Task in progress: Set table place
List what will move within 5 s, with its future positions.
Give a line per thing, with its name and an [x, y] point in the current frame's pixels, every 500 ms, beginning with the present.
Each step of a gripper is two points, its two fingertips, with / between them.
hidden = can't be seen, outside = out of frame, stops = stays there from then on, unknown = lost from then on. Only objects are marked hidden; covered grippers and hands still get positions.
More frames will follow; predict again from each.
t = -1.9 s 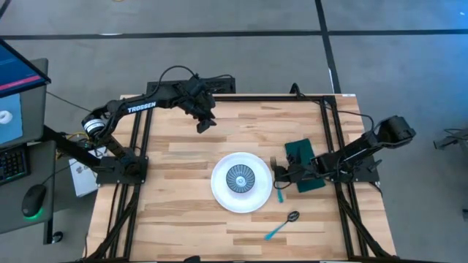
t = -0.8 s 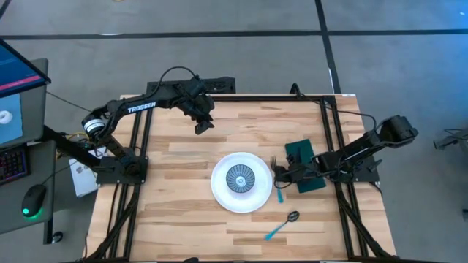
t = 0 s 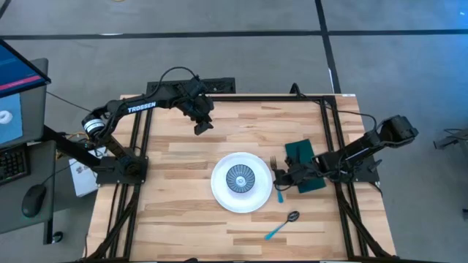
robot's right gripper: [275, 186]/[279, 186] [278, 195]/[283, 195] [278, 200]/[282, 200] [276, 200]/[280, 199] [274, 199]/[279, 198] [276, 197]/[280, 197] [298, 212]/[303, 211] [297, 212]/[303, 211] [295, 215]/[300, 213] stops

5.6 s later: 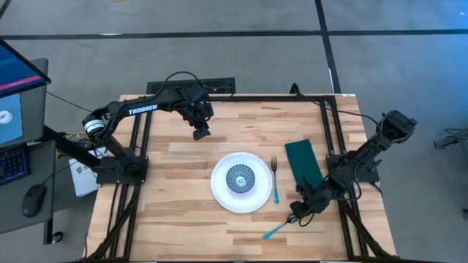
spoon with teal handle: [281, 226] [278, 227] [276, 228] [263, 215] [245, 190] [233, 188] [232, 188] [233, 186] [234, 184] stops
robot's left gripper: [209, 129]/[210, 134] [208, 129]/[210, 134] [208, 129]/[210, 134] [209, 129]/[210, 134] [210, 133]/[211, 138] [205, 138]/[206, 144] [202, 140]/[203, 145] stops
robot's right gripper: [296, 217]/[298, 216] [294, 215]/[297, 214] [291, 221]/[292, 220] [278, 209]/[278, 208] [261, 177]/[262, 176] [245, 178]/[245, 177] [243, 176]/[243, 175] [245, 173]/[246, 171] [249, 174]/[251, 173] stops

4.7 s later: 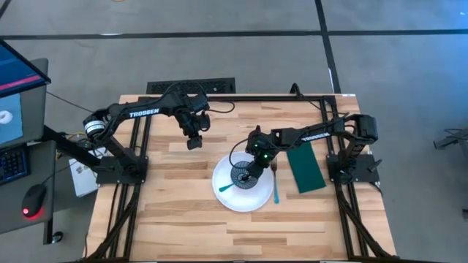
spoon with teal handle: [235, 183] [235, 183] [239, 186] [240, 191] [240, 185] stops
robot's left gripper: [199, 141]/[201, 147] [199, 141]/[201, 147] [199, 141]/[201, 147] [199, 141]/[201, 147] [199, 141]/[201, 147] [204, 136]/[205, 142] [204, 111]/[206, 119] [185, 113]/[189, 120] [180, 119]/[184, 125] [175, 118]/[179, 125] [173, 120]/[177, 126]
robot's right gripper: [250, 175]/[251, 173] [250, 175]/[251, 173] [249, 175]/[251, 172] [245, 172]/[248, 168] [247, 171]/[250, 167] [257, 137]/[259, 131] [279, 135]/[280, 127] [289, 140]/[290, 133] [291, 138]/[293, 132] stops

